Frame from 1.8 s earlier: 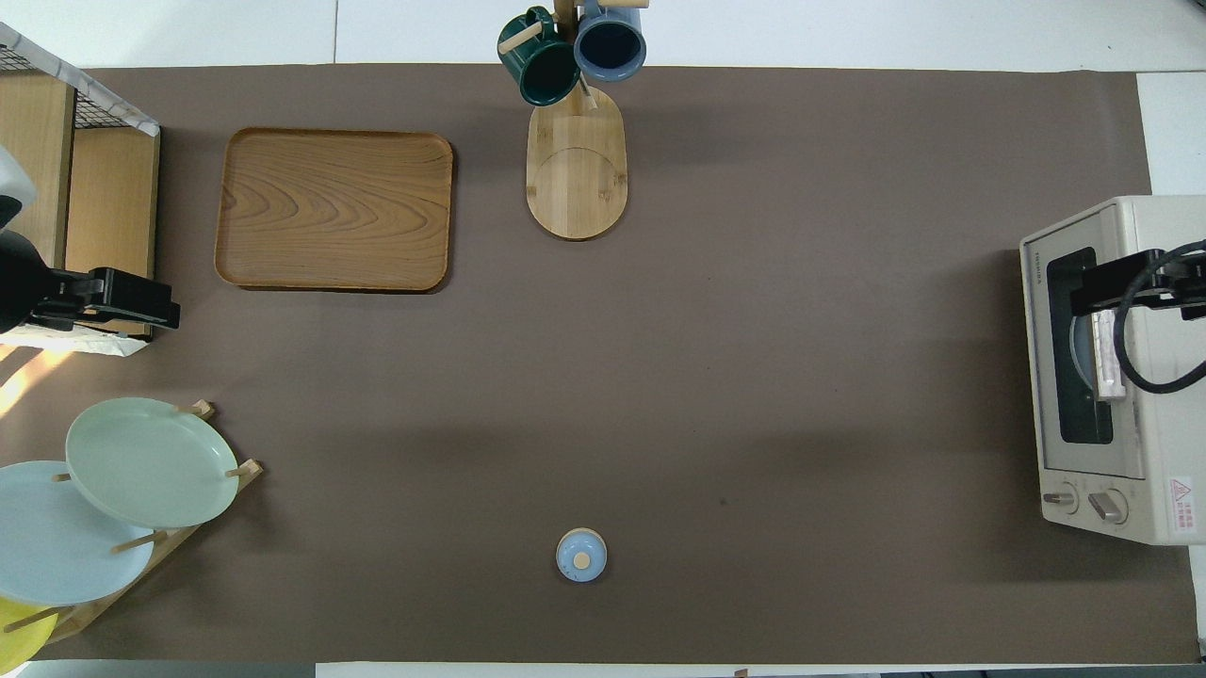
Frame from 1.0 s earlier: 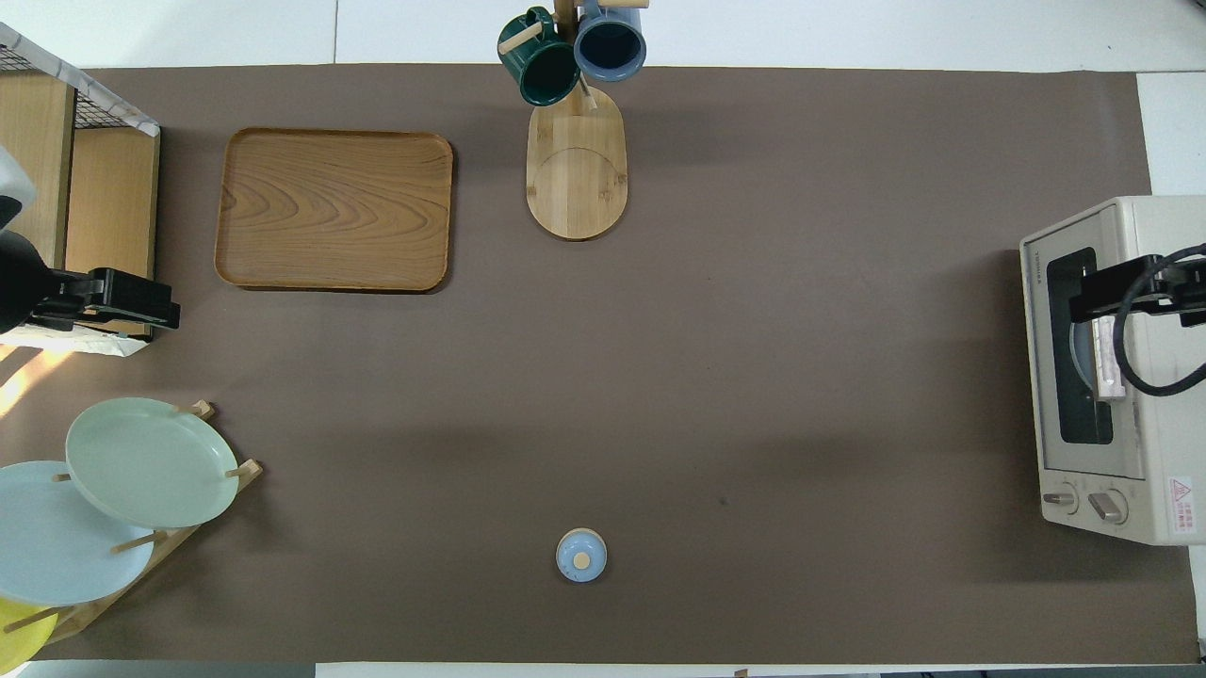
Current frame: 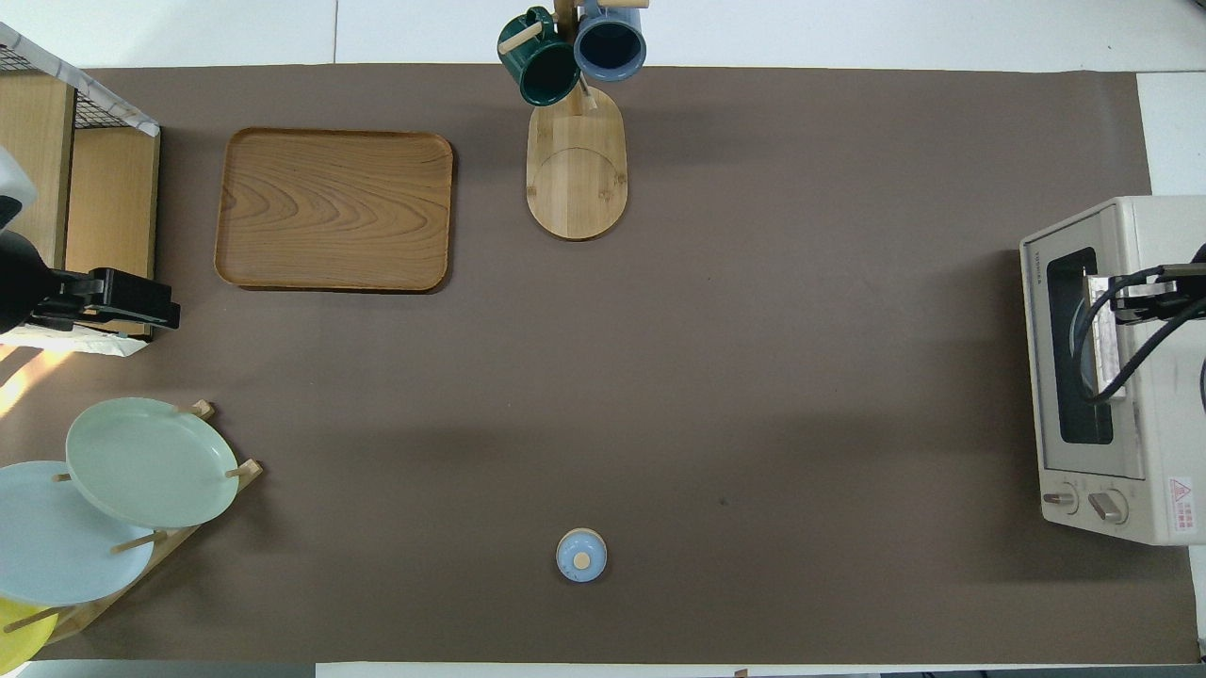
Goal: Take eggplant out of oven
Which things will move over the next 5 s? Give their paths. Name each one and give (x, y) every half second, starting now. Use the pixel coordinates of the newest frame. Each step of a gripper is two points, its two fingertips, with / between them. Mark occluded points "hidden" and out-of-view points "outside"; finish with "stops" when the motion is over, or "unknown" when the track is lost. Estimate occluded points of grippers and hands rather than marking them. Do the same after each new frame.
toaster oven door: (1082, 343) (1082, 343) (1082, 343) (1078, 343) (1025, 347) (1001, 350) (982, 353) stops
robot's left gripper: (166, 314)/(65, 318) (166, 315)/(65, 318) (166, 313)/(65, 317) (125, 308)/(106, 309) (110, 306)/(109, 306) (142, 305)/(74, 309) (151, 302)/(50, 308) (147, 300)/(69, 305) (115, 300)/(114, 300) (123, 301)/(110, 302) (156, 297)/(63, 302)
robot's right gripper: (1132, 316)/(1131, 316) (1112, 325)/(1111, 325) (1126, 341)/(1125, 341) (1104, 341)/(1103, 341) (965, 340)/(965, 340) (937, 336)/(936, 336) (916, 339)/(916, 339) (909, 335)/(908, 335) (942, 330)/(929, 330) (1007, 344)/(964, 344) (998, 349)/(969, 351)

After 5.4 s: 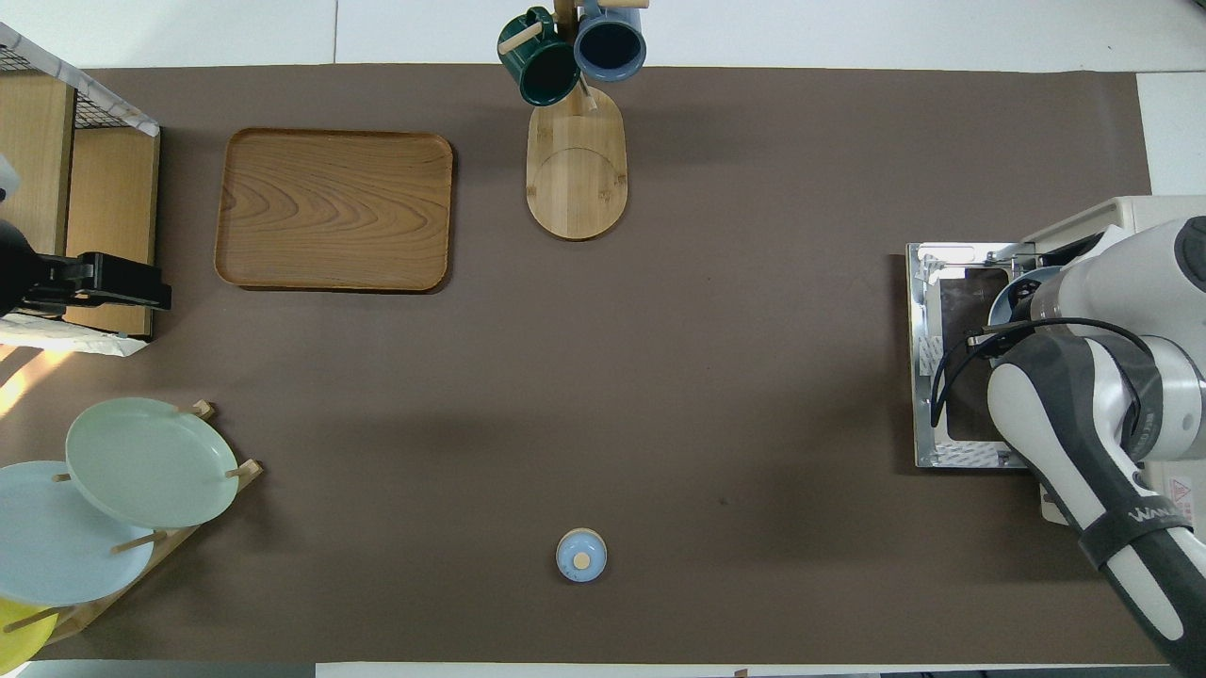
toaster oven door: (974, 354) (974, 354) (974, 354) (974, 354) (974, 354) (974, 354) (974, 354) (974, 354) (974, 354) (990, 351) (1077, 343)
light blue plate: (1059, 335) (900, 331) (660, 343) (594, 360) hidden (586, 363) stops
purple eggplant: hidden hidden (692, 345) (624, 363) hidden (588, 362) (588, 362) (588, 362) (588, 362) (581, 351) (489, 273)
robot's left gripper: (183, 286)/(92, 297) (220, 278)/(146, 297) (218, 279)/(144, 298) (202, 278)/(130, 302) (205, 275)/(133, 301) (275, 270)/(200, 288) (527, 324)/(456, 324) (616, 368)/(553, 361) (622, 372)/(563, 365) (595, 355)/(576, 354) (496, 262)/(475, 264)
robot's right gripper: (990, 344)/(987, 344) (822, 324)/(820, 324) (593, 348)/(591, 348) (523, 360)/(521, 360) (568, 328)/(539, 325) (795, 318)/(795, 318) (877, 336)/(876, 336) (896, 347)/(895, 347) (904, 352)/(904, 352) (938, 335)/(937, 335) (1084, 314)/(1083, 314)

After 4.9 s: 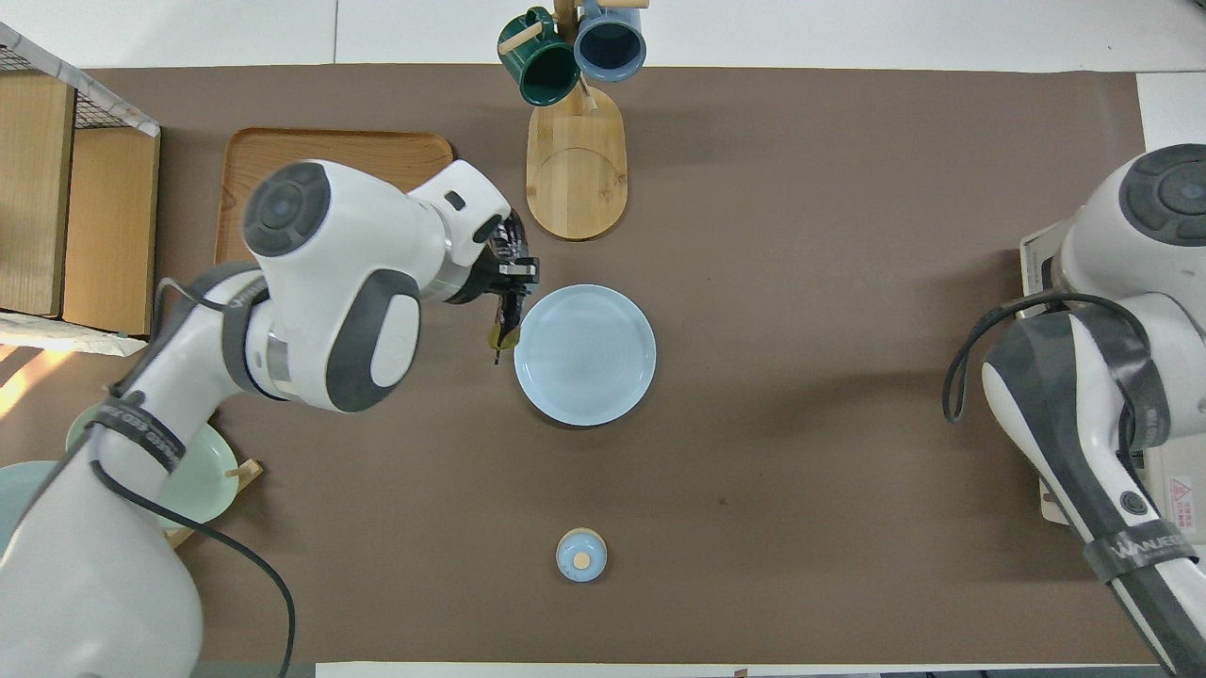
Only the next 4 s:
purple eggplant: (511, 281) (347, 221) (323, 194) (334, 189) stops
robot's left gripper: (520, 279)/(500, 280) (347, 221)/(327, 224) (332, 185)/(313, 189) (345, 192)/(326, 196) (356, 183)/(307, 192) (294, 167)/(224, 183) (161, 221)/(67, 242) (126, 330)/(22, 351) (147, 333)/(47, 353)
robot's right gripper: (1075, 314)/(1074, 315) (1108, 331)/(1104, 332) (1114, 318)/(1058, 327) (1143, 309)/(1044, 325) (1143, 298)/(1044, 313) (1149, 294)/(1049, 309) (1149, 290)/(1049, 305) (1135, 284)/(1036, 296) (1136, 284)/(1036, 296)

